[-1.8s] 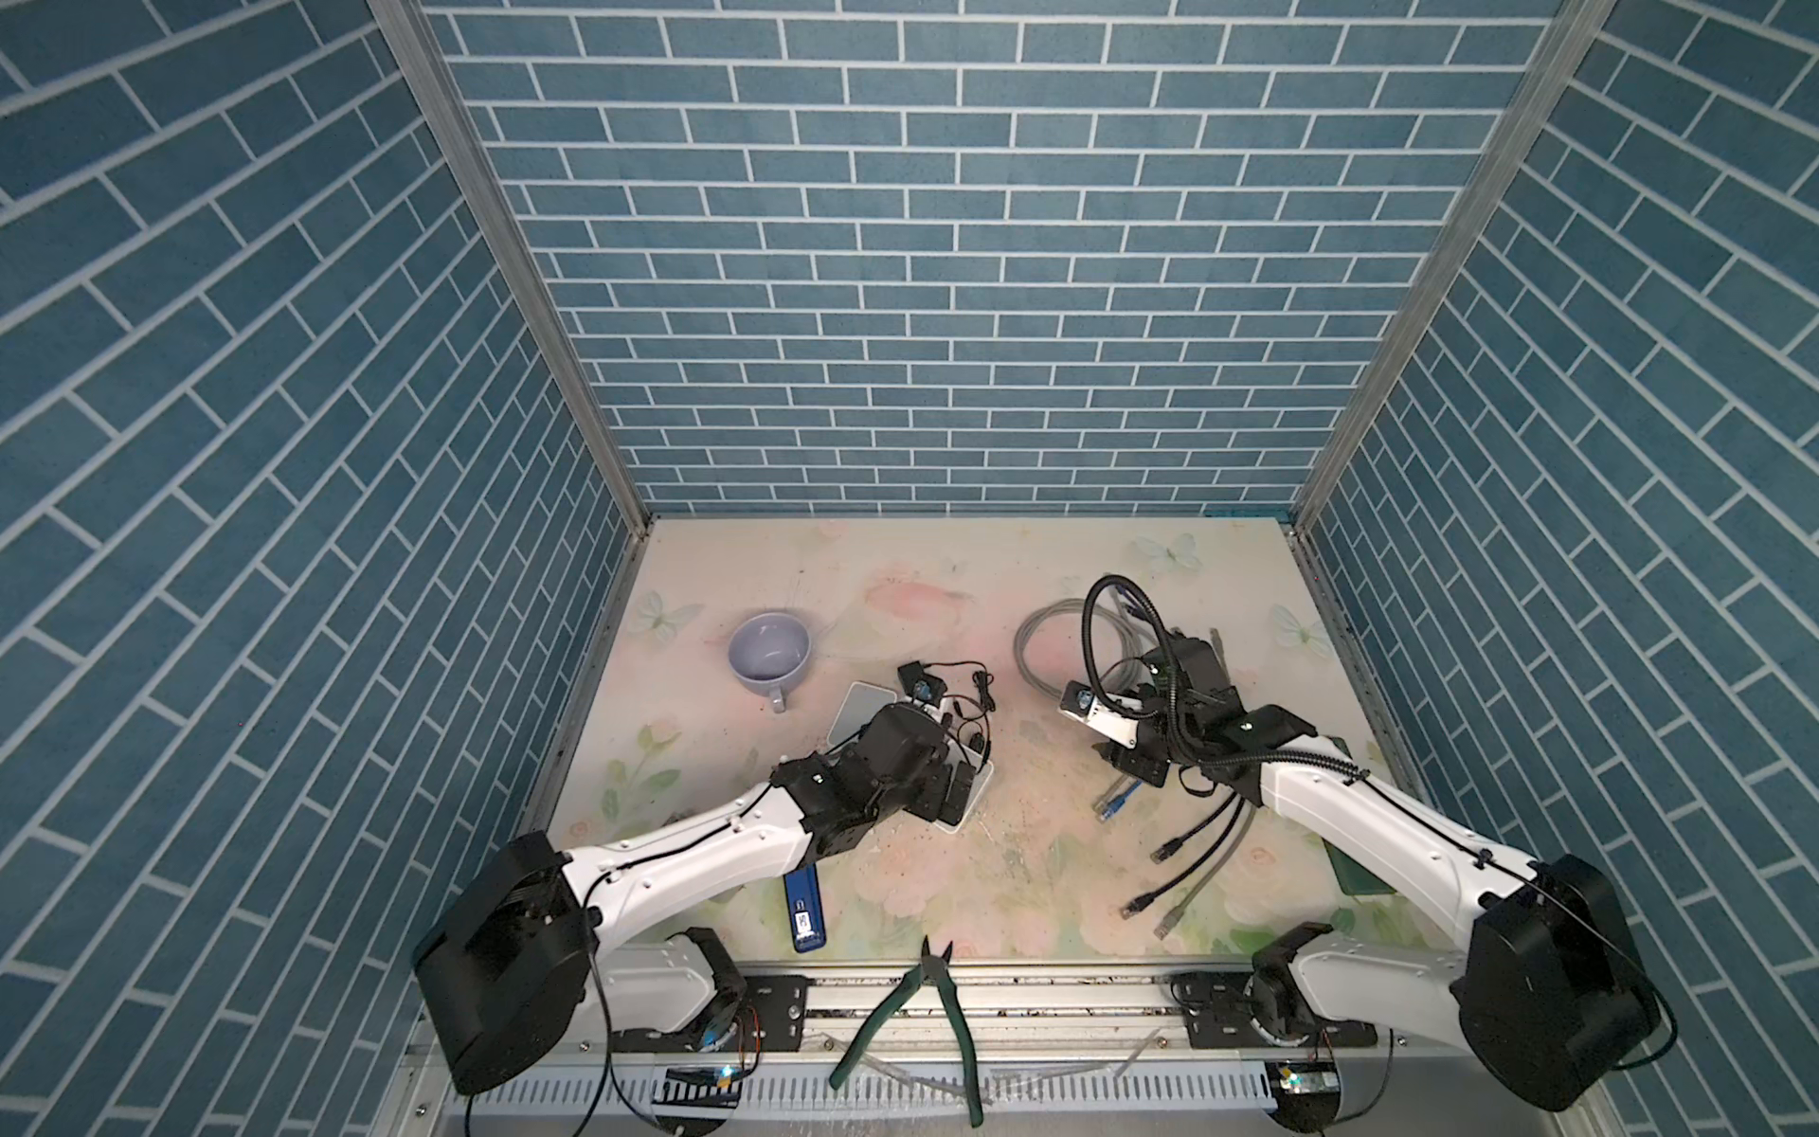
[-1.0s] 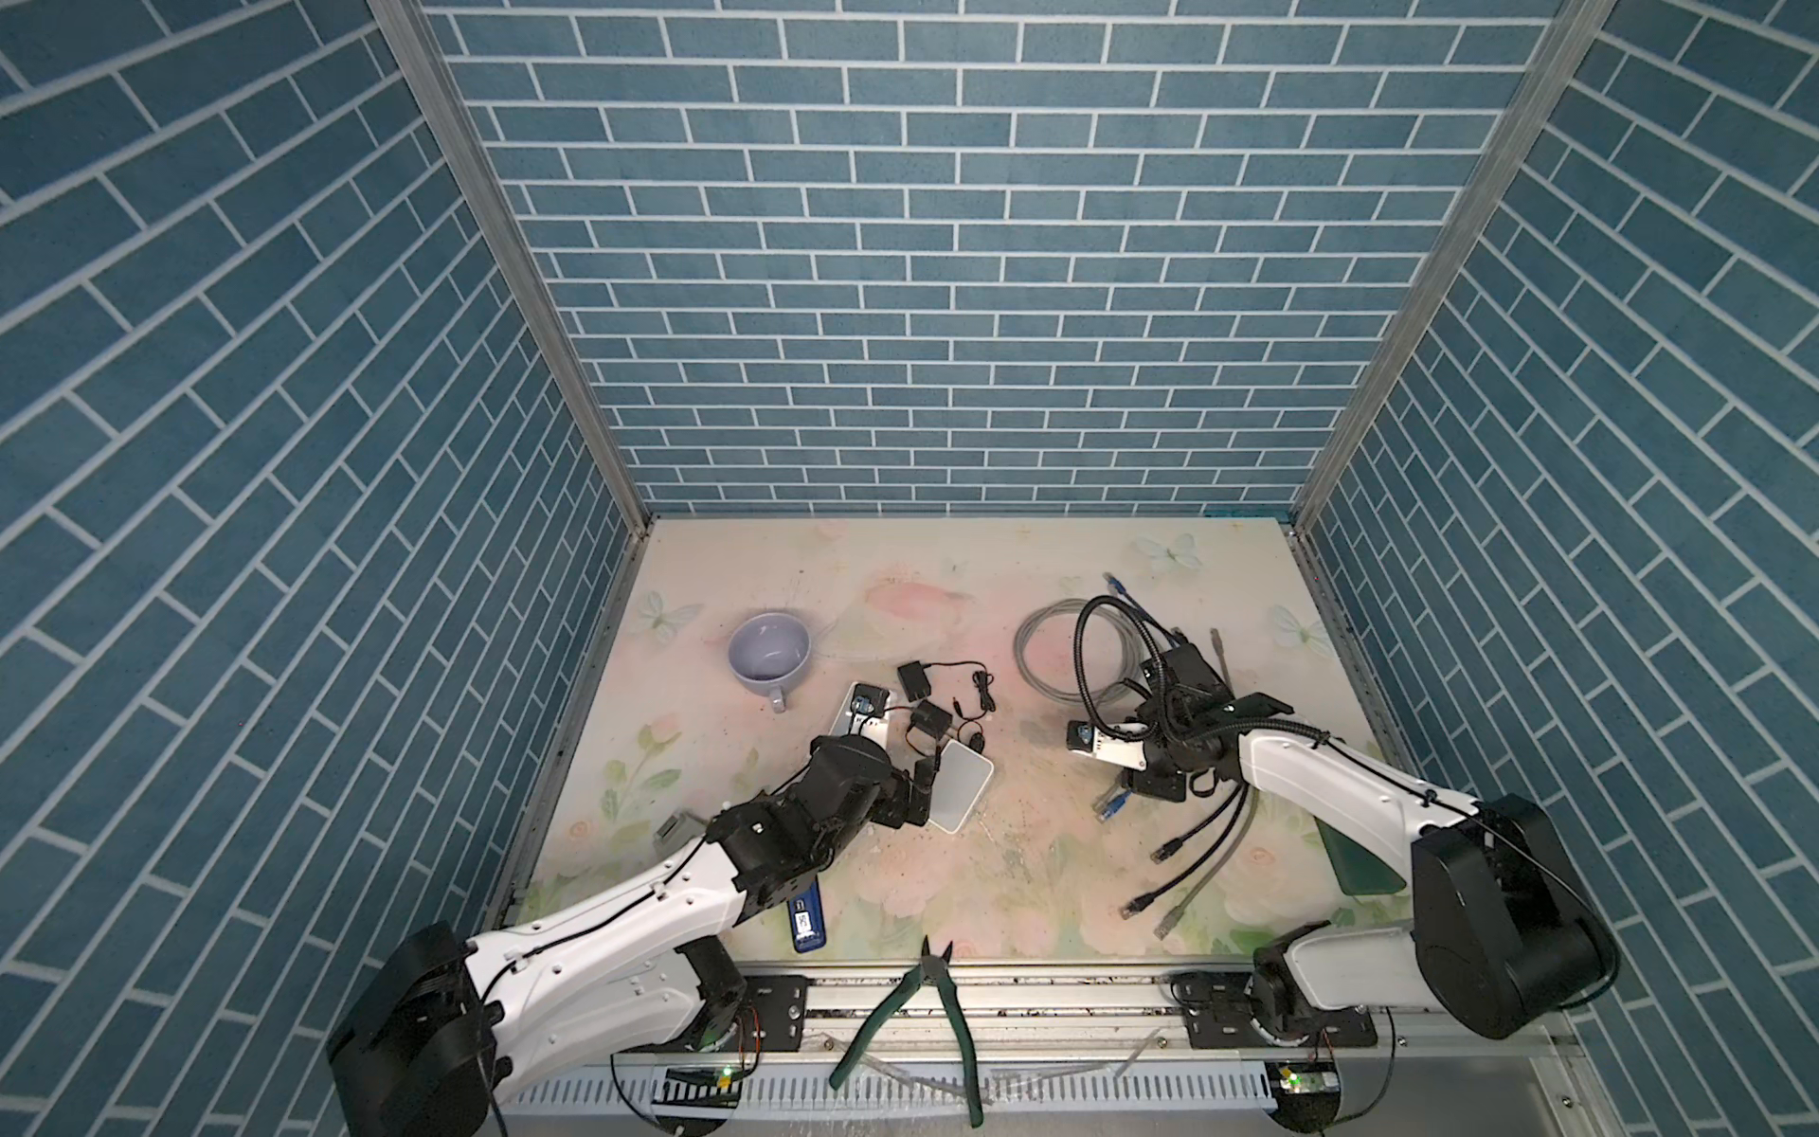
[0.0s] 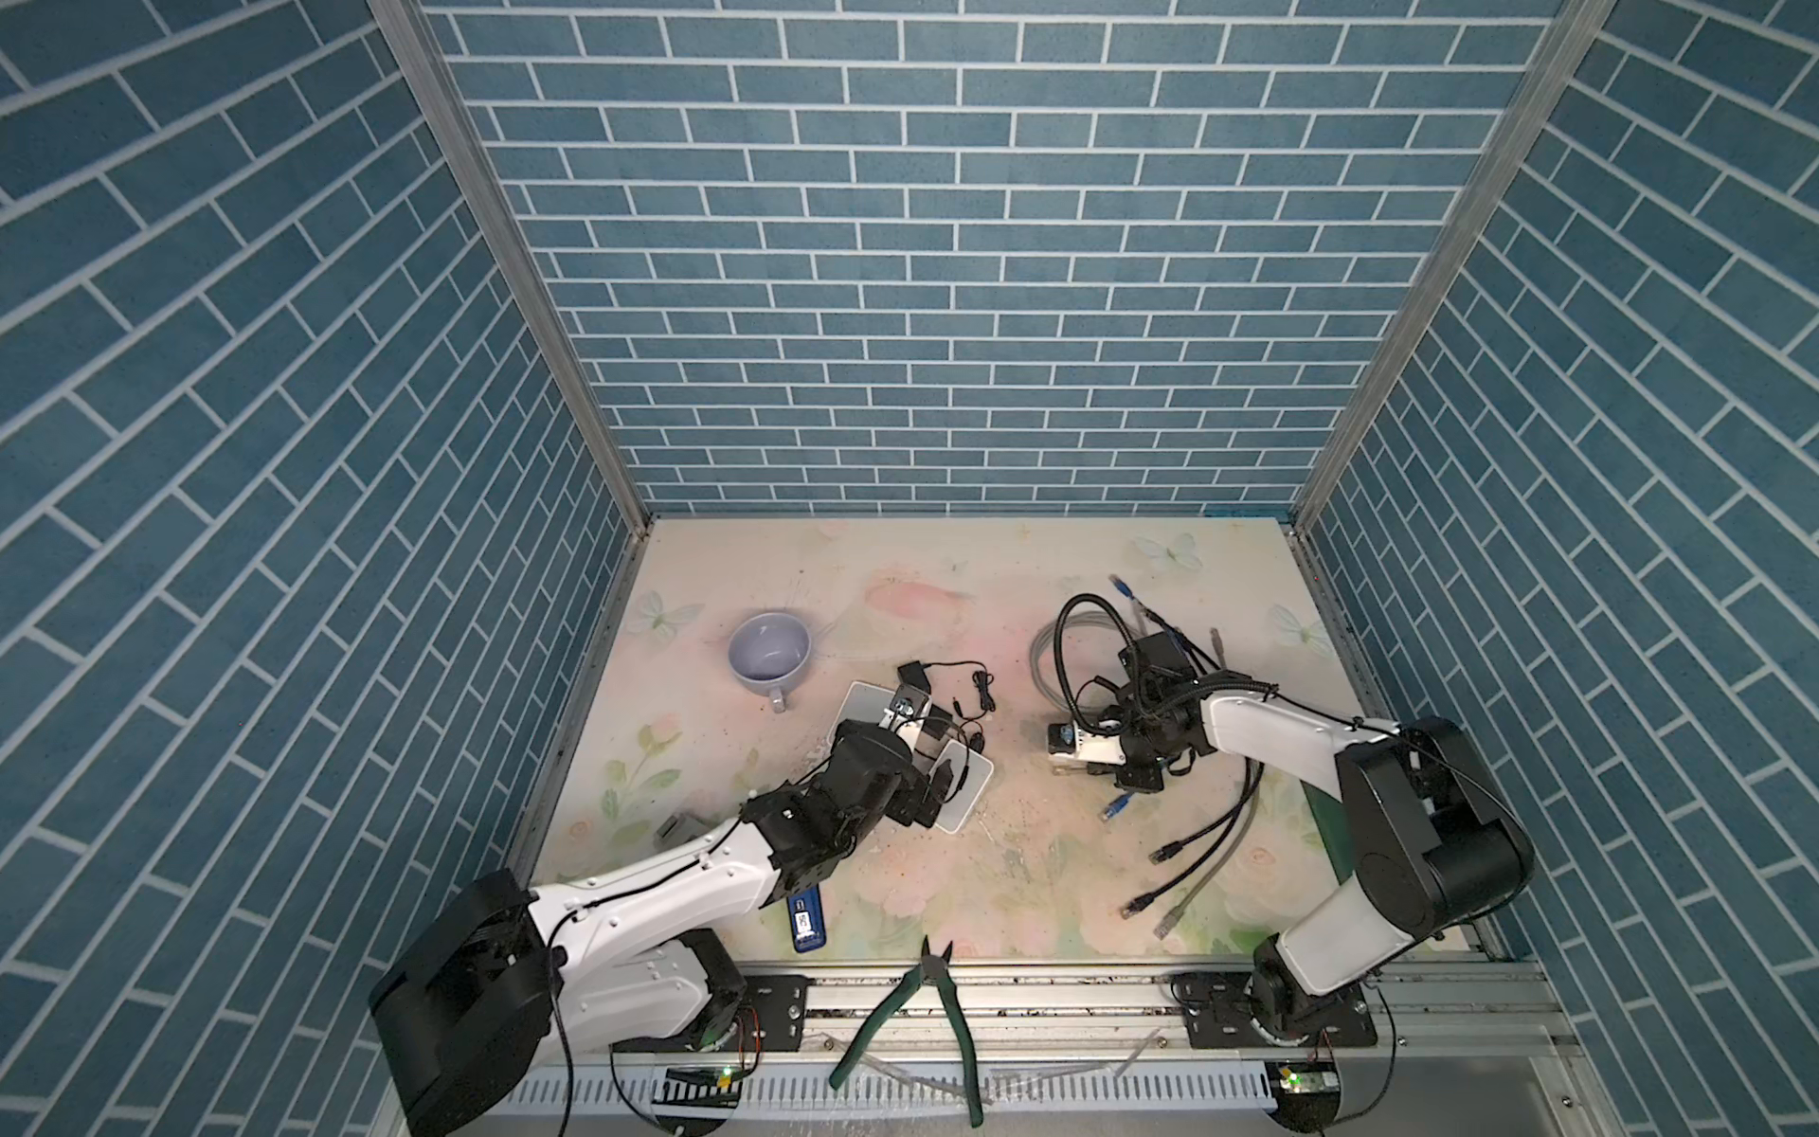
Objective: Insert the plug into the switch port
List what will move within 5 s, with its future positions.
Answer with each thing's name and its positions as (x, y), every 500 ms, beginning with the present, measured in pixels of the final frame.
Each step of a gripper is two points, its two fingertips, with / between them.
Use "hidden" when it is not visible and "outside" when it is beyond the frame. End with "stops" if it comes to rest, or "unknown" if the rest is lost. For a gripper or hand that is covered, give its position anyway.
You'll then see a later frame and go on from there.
robot's left gripper: (880, 728)/(946, 763) (933, 703)/(979, 766) (976, 697)/(999, 767) (989, 702)/(1007, 767) (943, 697)/(987, 765) (923, 698)/(974, 760) (933, 705)/(973, 773) (980, 714)/(994, 784) (1014, 734)/(1010, 792) (1022, 742)/(1019, 770) (1023, 739)/(1023, 749)
robot's right gripper: (1094, 772)/(1094, 770) (1069, 737)/(1068, 736) (1054, 736)/(1054, 735) (1059, 746)/(1058, 733) (1069, 772)/(1066, 756) (1065, 781)/(1062, 769) (1063, 773)/(1062, 770) (1063, 754)/(1062, 752) stops

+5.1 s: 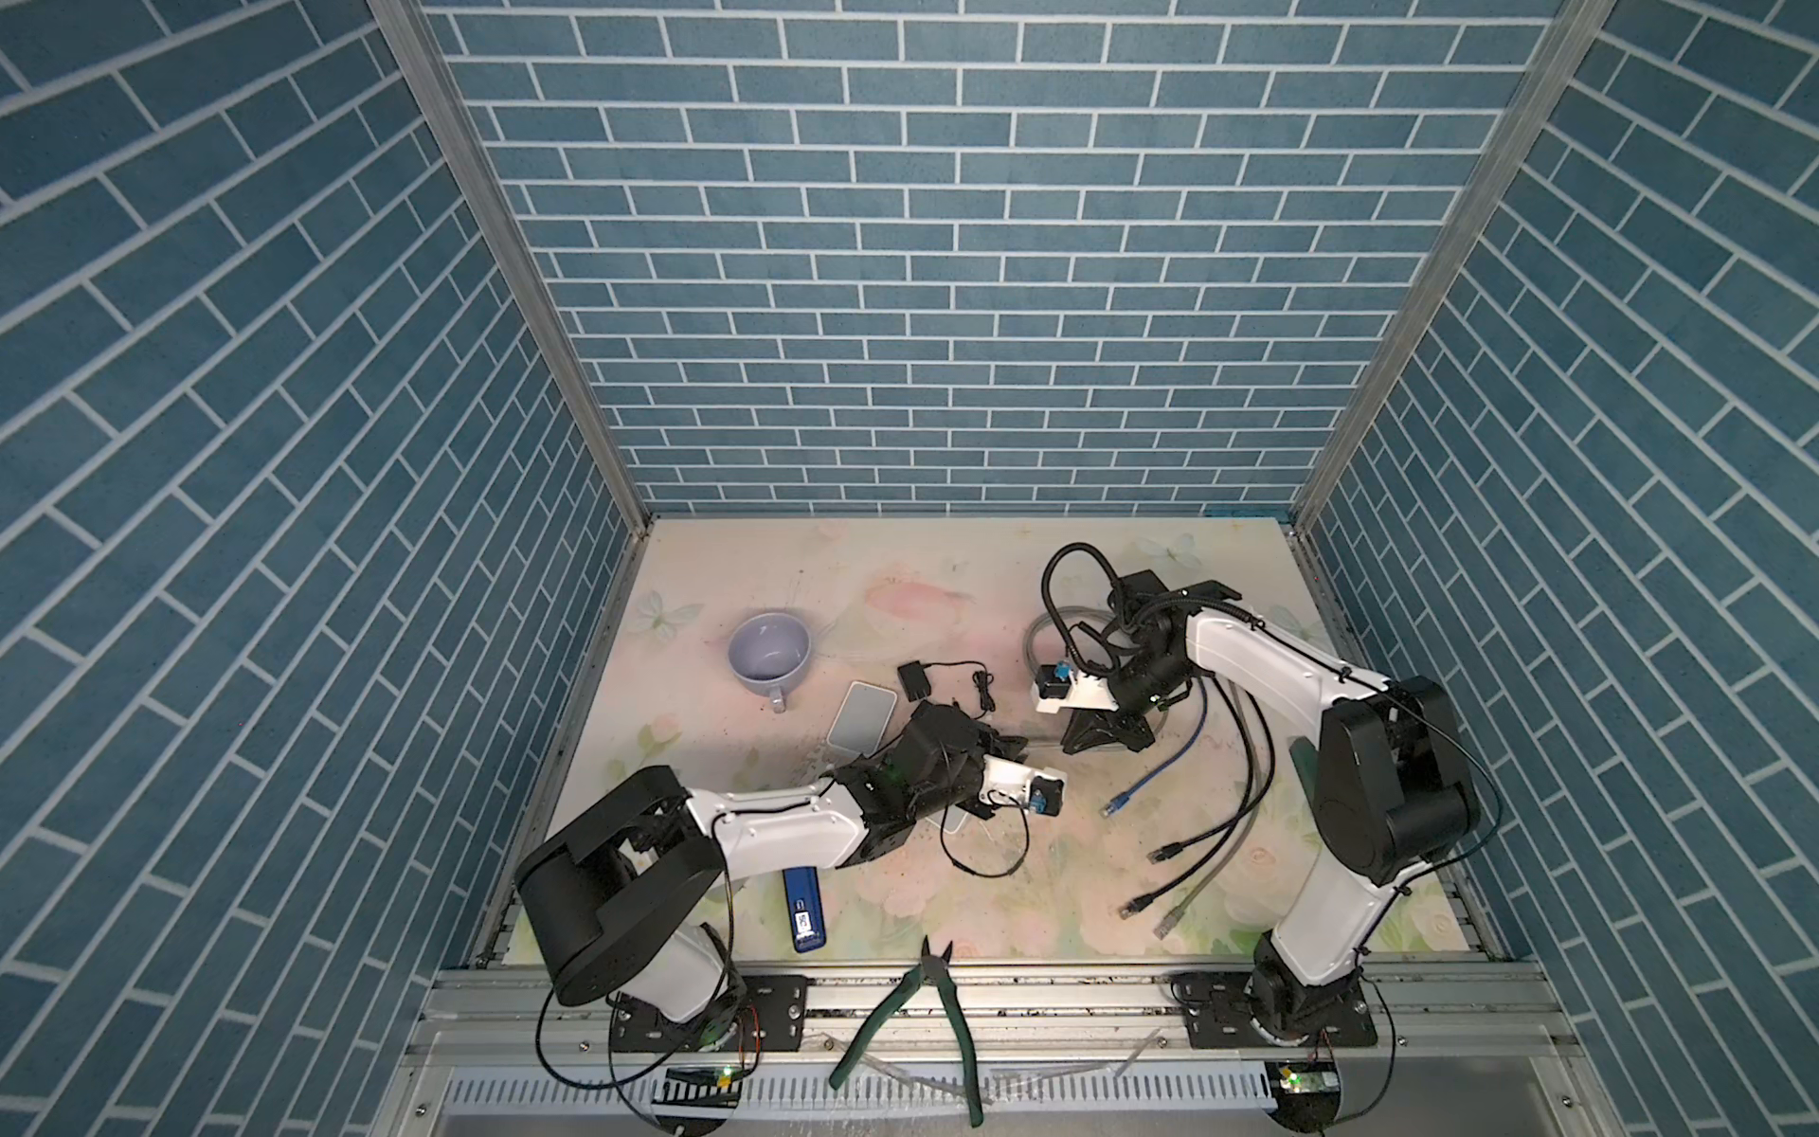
robot's left gripper: (1024, 741)/(1024, 750) (1020, 741)/(1021, 751) (1025, 743)/(1026, 754) (1025, 740)/(1027, 750) (1030, 737)/(1032, 748) (1032, 735)/(1034, 746) (1026, 736)/(1028, 748) (1031, 733)/(1034, 745) (999, 712)/(1021, 769) (925, 689)/(981, 744) (902, 746)/(959, 795)
robot's right gripper: (1068, 752)/(1067, 750) (1063, 753)/(1061, 741) (1053, 751)/(1051, 738) (1045, 745)/(1044, 736) (1036, 747)/(1035, 734) (1037, 744)/(1036, 731) (1040, 745)/(1038, 726) (1038, 743)/(1038, 737) (1033, 749)/(1032, 745) stops

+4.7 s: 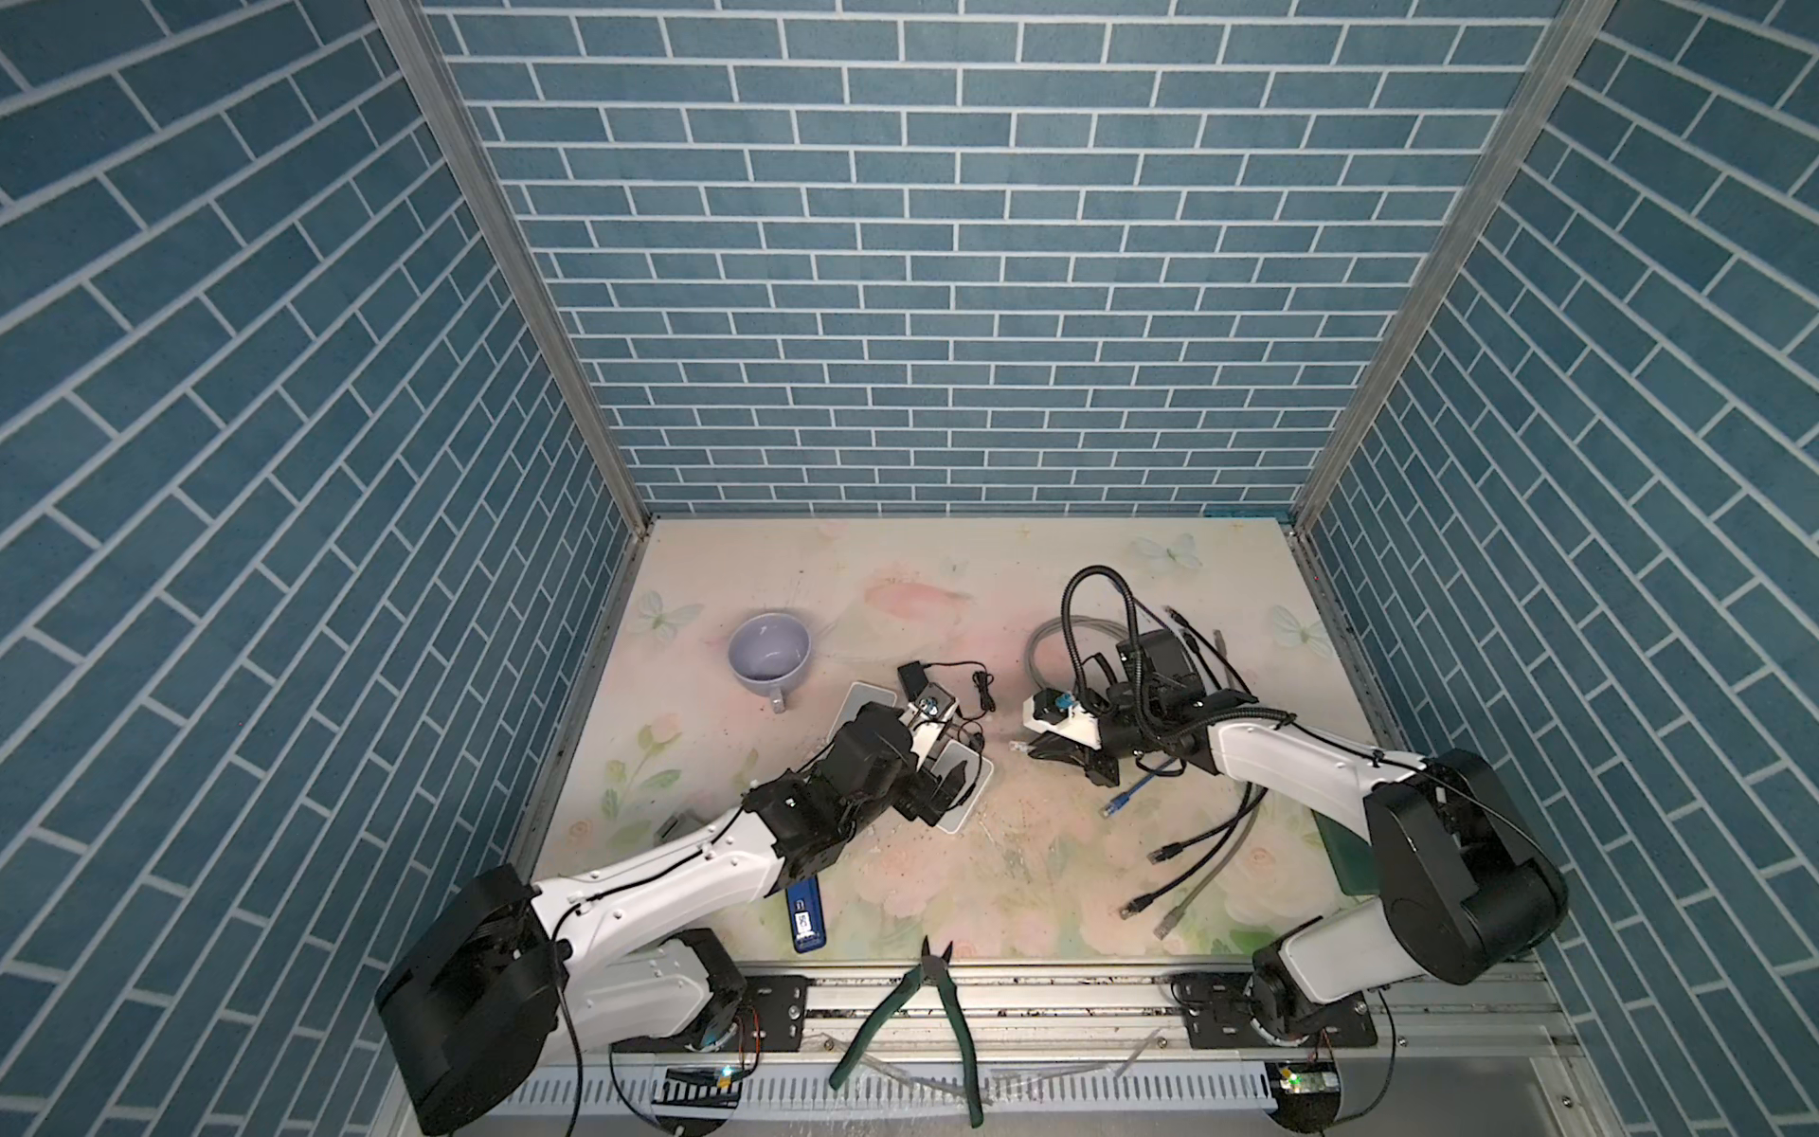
robot's left gripper: (904, 713)/(962, 763) (904, 755)/(961, 802) (904, 762)/(964, 804) (918, 762)/(978, 799) (908, 764)/(970, 799) (885, 741)/(950, 767) (896, 762)/(956, 789) (902, 765)/(959, 790) (891, 739)/(953, 774) (884, 776)/(940, 814) (904, 774)/(947, 800)
robot's right gripper: (1032, 753)/(1032, 750) (1023, 778)/(1023, 774) (1022, 796)/(1022, 793) (1011, 785)/(1011, 781) (1000, 776)/(1000, 773) stops

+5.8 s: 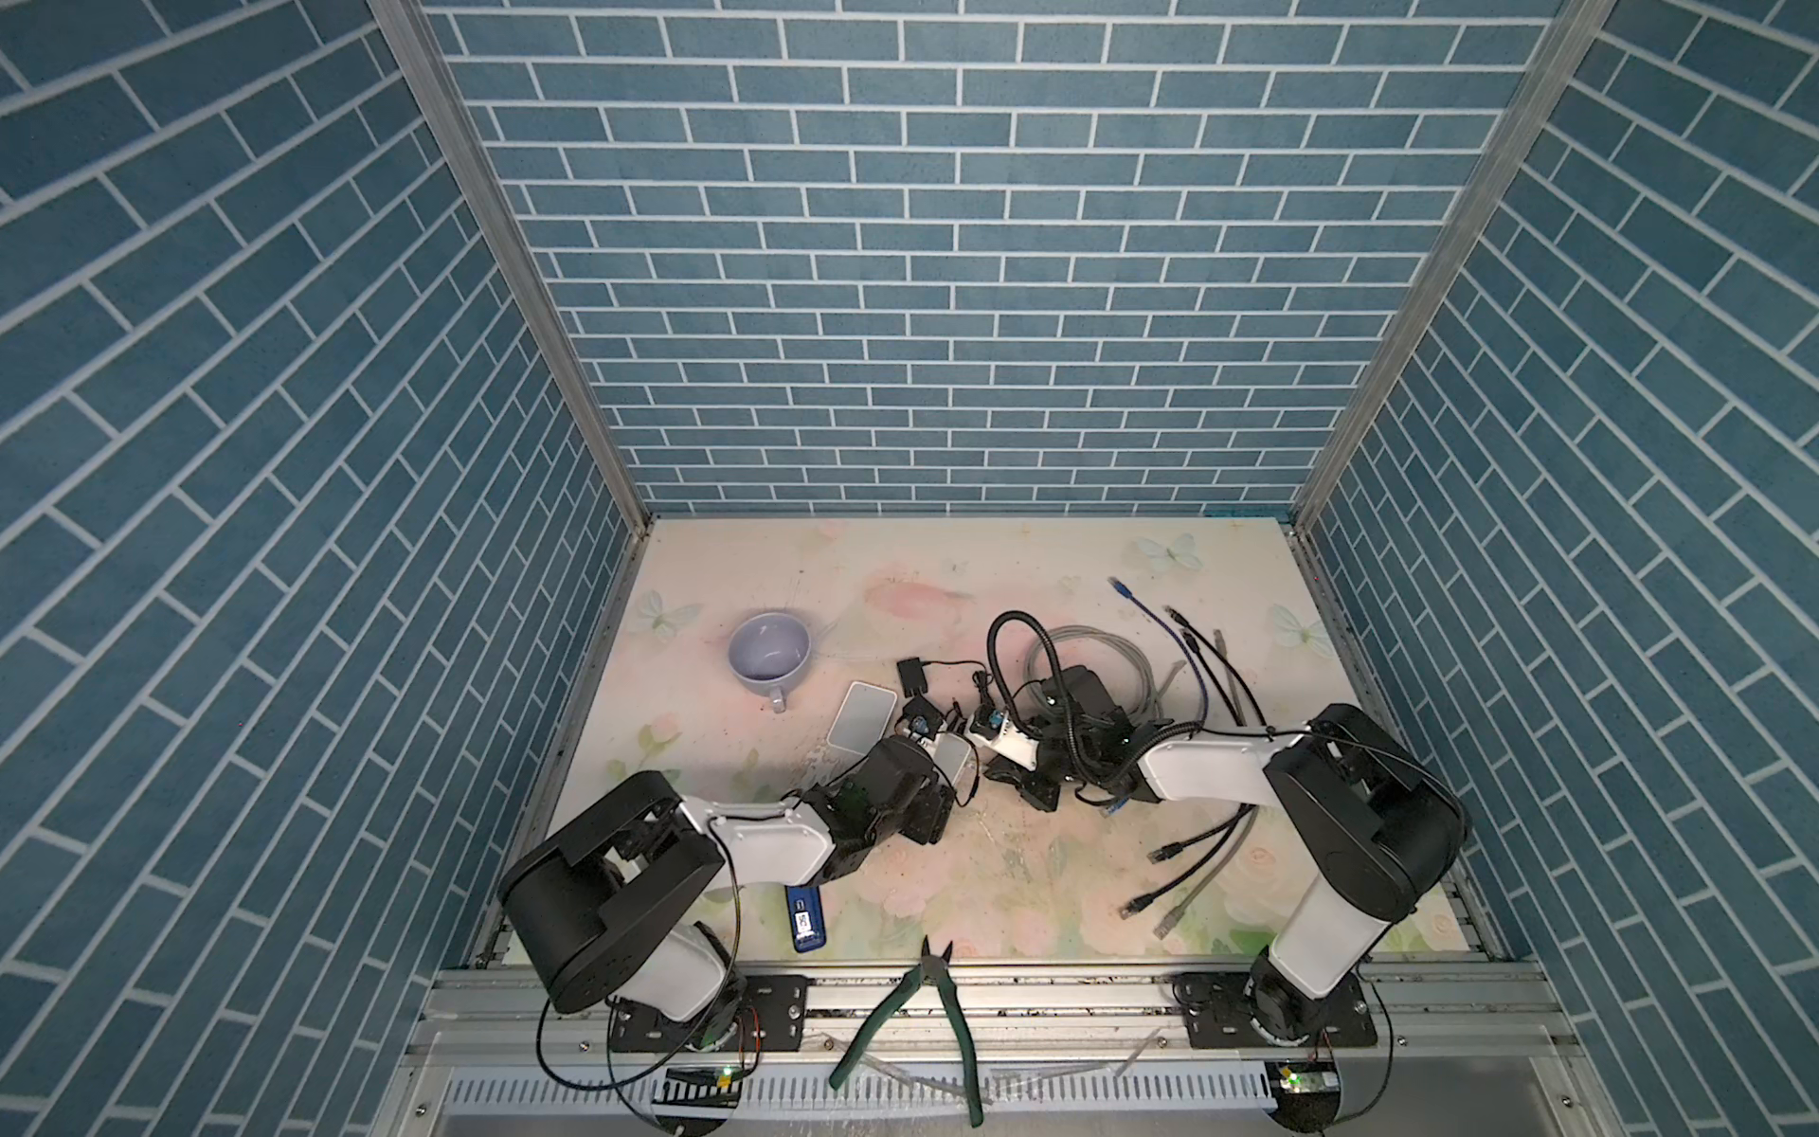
white network switch: (949, 762) (952, 759) (954, 758) (959, 757) (964, 756) (975, 750) (985, 746) (980, 751) (970, 751) stops
robot's left gripper: (909, 773)/(954, 796) (908, 769)/(953, 791) (911, 767)/(957, 788) (915, 766)/(960, 791) (925, 765)/(970, 790) (947, 731)/(995, 753) (955, 746)/(1002, 771) (947, 792)/(991, 819) (939, 775)/(988, 795) (920, 754)/(985, 772) (928, 715)/(994, 736)
robot's right gripper: (987, 774)/(988, 771) (984, 767)/(985, 764) (980, 764)/(981, 761) (982, 767)/(984, 764) (989, 764)/(990, 761) (1003, 726)/(1013, 708) (1019, 707)/(1036, 679) (1033, 692)/(1054, 666) (1037, 687)/(1088, 644) (1115, 689)/(1178, 685) (1192, 703)/(1226, 714)

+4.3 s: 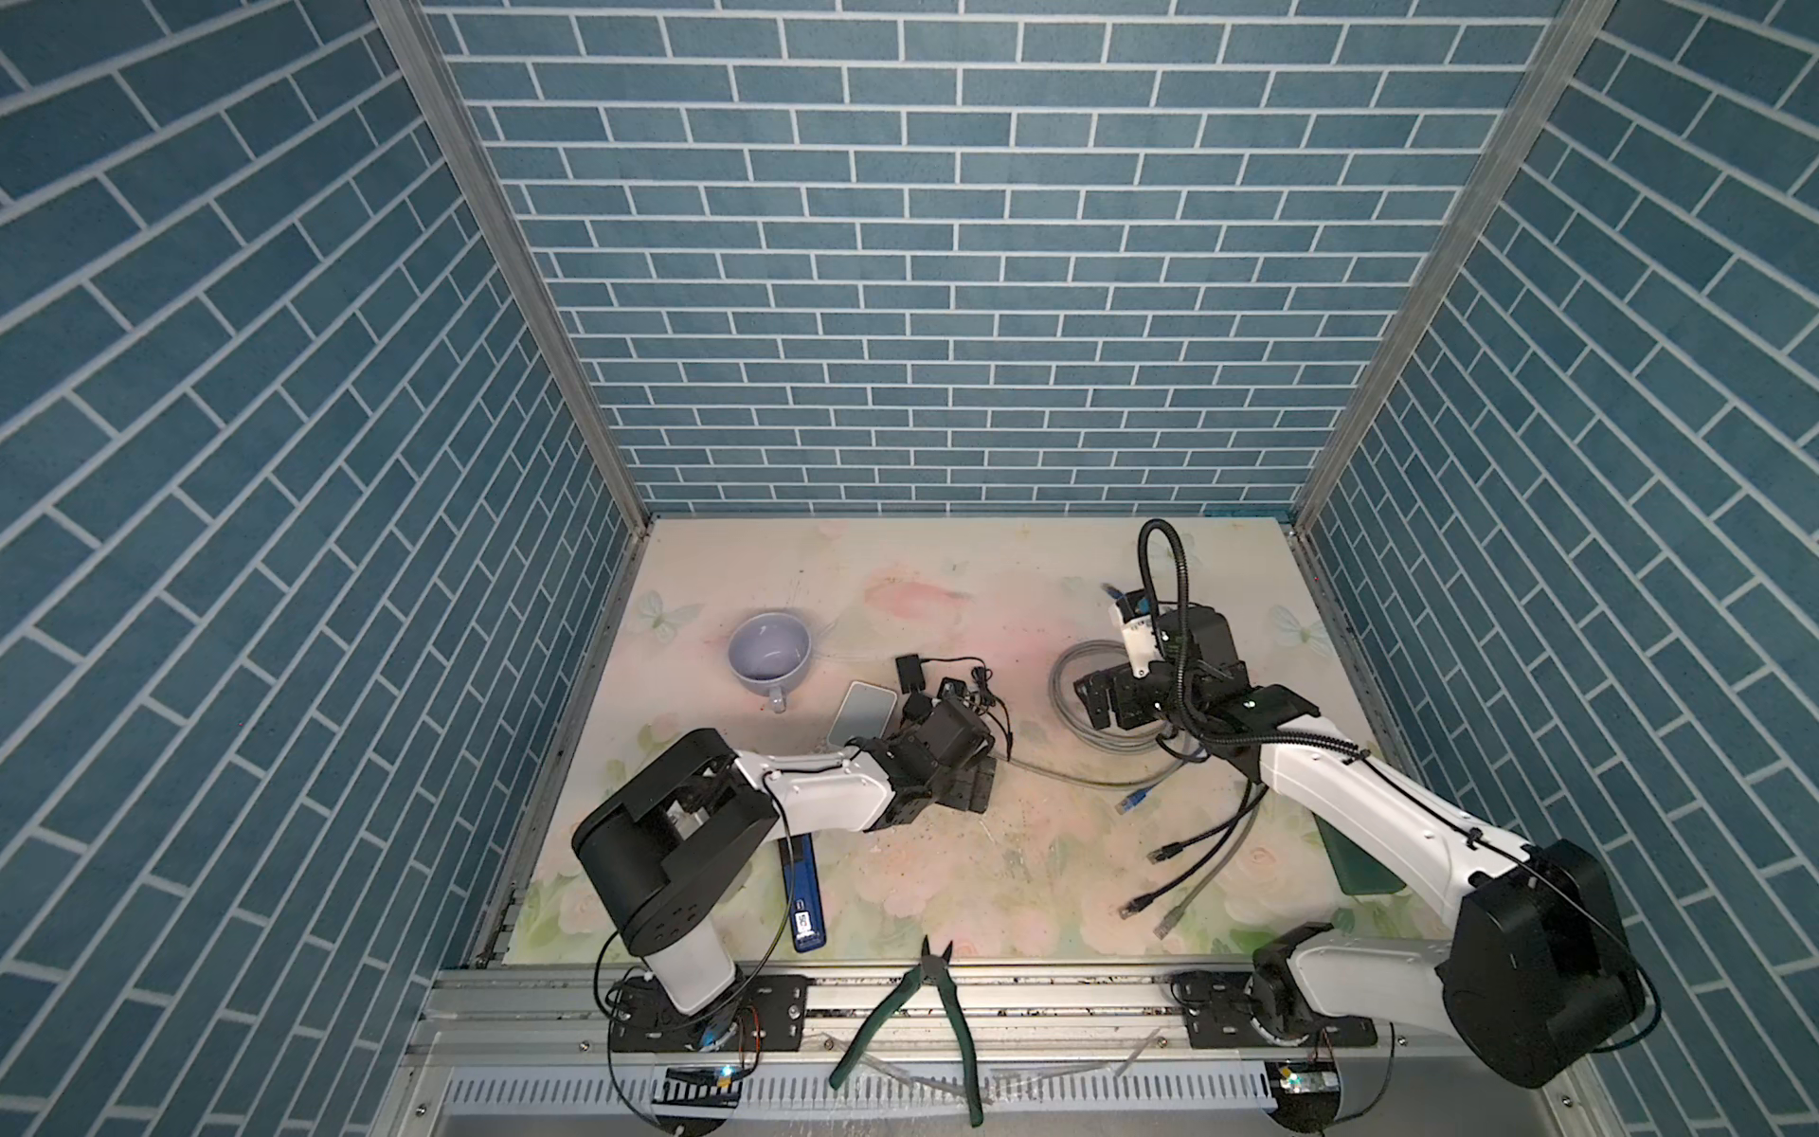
robot's left gripper: (921, 757)/(983, 774) (921, 741)/(987, 760) (927, 711)/(994, 734) (927, 712)/(992, 740) (933, 710)/(997, 745) (987, 715)/(1045, 763) (1095, 747)/(1141, 810) (1118, 765)/(1155, 823) (1116, 761)/(1145, 806) (1124, 761)/(1141, 787) (1127, 765)/(1135, 777)
robot's right gripper: (1078, 686)/(1140, 667) (1174, 697)/(1219, 706) (1203, 732)/(1223, 742) (1194, 746)/(1207, 754) (1205, 742)/(1208, 744) (1203, 726)/(1206, 728) (1202, 715)/(1205, 718) stops

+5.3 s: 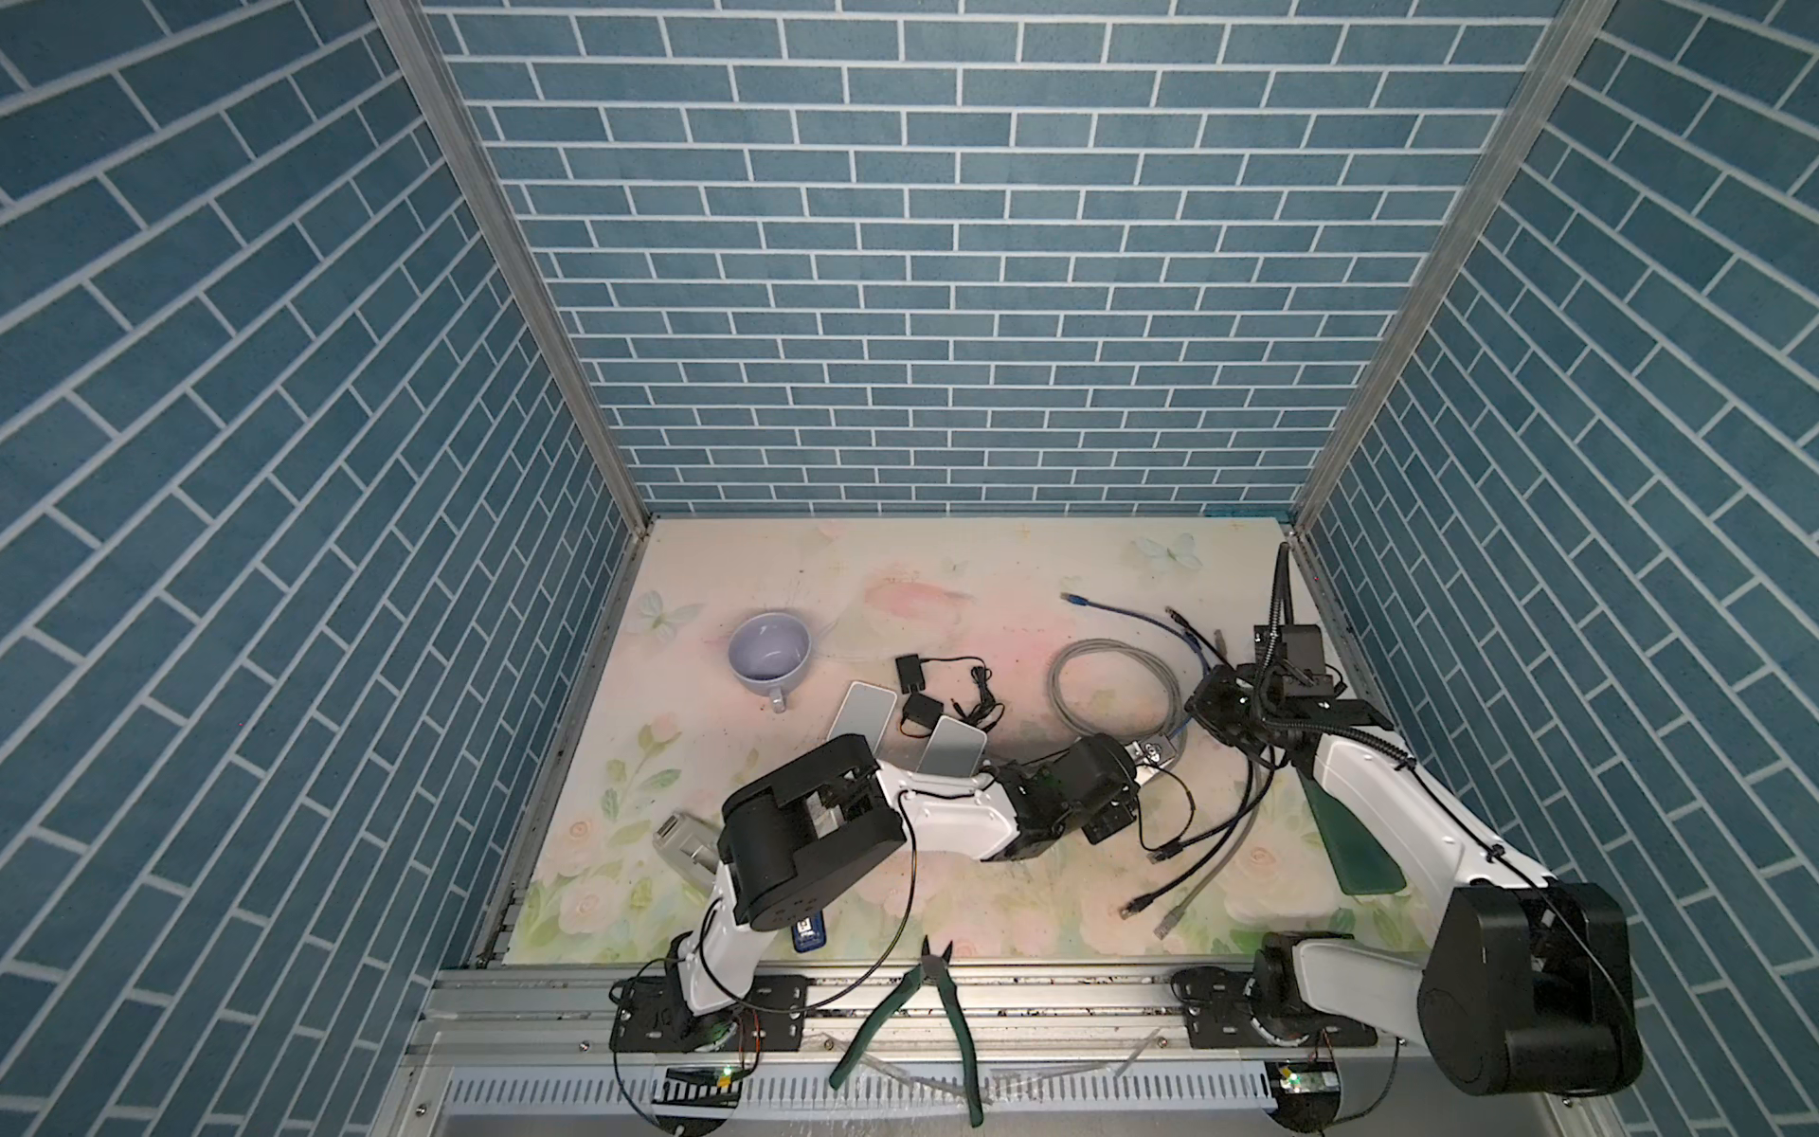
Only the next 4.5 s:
blue ethernet cable: (1165, 679) (1134, 677) (1126, 686) (1119, 695) (1111, 705) (1097, 710) (1086, 708) stops
robot's left gripper: (1120, 767)/(1127, 779) (1086, 738)/(1093, 749) (1047, 773)/(1052, 786) (1020, 787)/(1025, 803) (1006, 784)/(1015, 806) (945, 738)/(995, 793) (888, 729)/(953, 764) (874, 741)/(940, 771) stops
robot's right gripper: (1193, 703)/(1196, 706) (1146, 703)/(1168, 713) (1123, 716)/(1143, 707) (1089, 766)/(1101, 735) (1068, 796)/(1066, 759) (1050, 804)/(1043, 779) (1036, 812)/(1028, 792) (1032, 812)/(1024, 795) (1030, 811)/(1026, 804) (1017, 798)/(1015, 791)

